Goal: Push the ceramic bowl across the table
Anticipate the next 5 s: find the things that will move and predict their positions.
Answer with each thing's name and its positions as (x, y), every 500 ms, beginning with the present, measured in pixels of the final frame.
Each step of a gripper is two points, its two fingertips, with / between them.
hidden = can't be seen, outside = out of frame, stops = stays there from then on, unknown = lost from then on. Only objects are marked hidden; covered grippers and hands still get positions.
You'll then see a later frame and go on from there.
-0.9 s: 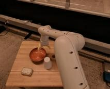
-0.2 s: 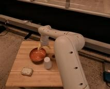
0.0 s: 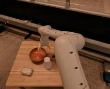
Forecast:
red-brown ceramic bowl: (38, 55) (38, 55) (38, 55) (38, 55) (38, 55) (37, 56) (36, 56) (34, 57) (31, 58) (28, 60) (25, 61)
robot's right gripper: (39, 52)/(49, 50) (39, 52)/(49, 50) (39, 52)/(49, 50) (39, 52)/(49, 50) (39, 53)/(49, 51) (39, 54)/(48, 52) (35, 55)/(44, 52) (32, 56)/(42, 54) (30, 58)/(40, 55) (26, 59)/(36, 56) (23, 61)/(33, 57)

